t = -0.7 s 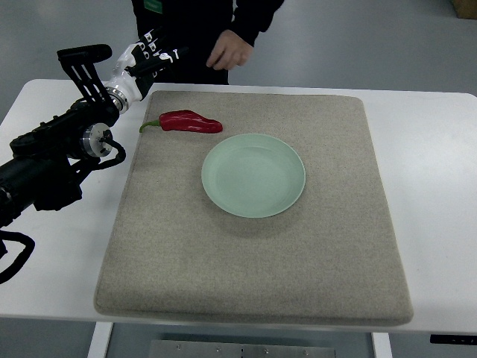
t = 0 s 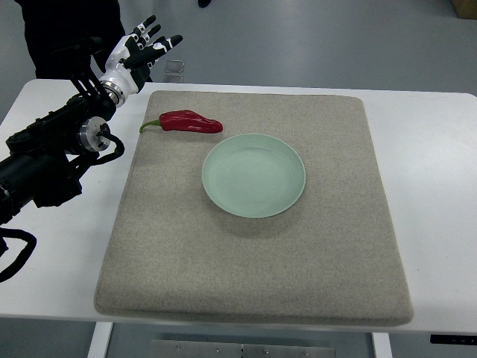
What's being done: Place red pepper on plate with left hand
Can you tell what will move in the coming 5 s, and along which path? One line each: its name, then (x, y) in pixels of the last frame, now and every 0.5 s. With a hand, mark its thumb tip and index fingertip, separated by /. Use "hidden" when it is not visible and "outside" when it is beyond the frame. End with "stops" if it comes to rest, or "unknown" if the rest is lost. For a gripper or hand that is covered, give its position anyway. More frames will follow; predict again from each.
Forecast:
black and white robot hand: (182, 37)/(155, 16) (176, 35)/(152, 13) (172, 37)/(148, 13) (174, 57)/(154, 23) (185, 102)/(184, 48) (172, 123)/(186, 71) (176, 129)/(192, 80) (181, 134)/(198, 96) (184, 131)/(198, 104) (181, 131)/(193, 108) (179, 129)/(190, 111)

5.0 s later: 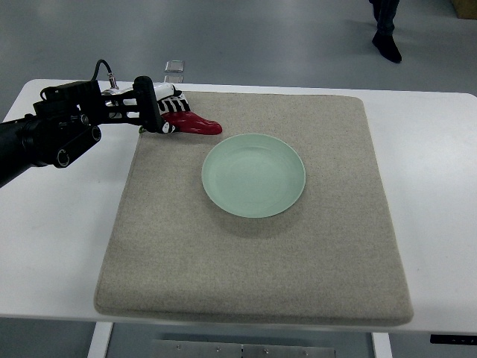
red pepper: (186, 124) (200, 117) (214, 117) (234, 139) (253, 162) (262, 169) stops
black and white robot hand: (179, 130)/(189, 111) (192, 123)/(203, 104) (206, 122)/(218, 104) (224, 144)/(239, 127) (242, 165)/(260, 150) (250, 173)/(274, 151) (244, 158)/(277, 104) (231, 69)/(218, 5) (194, 60)/(170, 15) (156, 51)/(121, 25) (155, 48)/(120, 27)

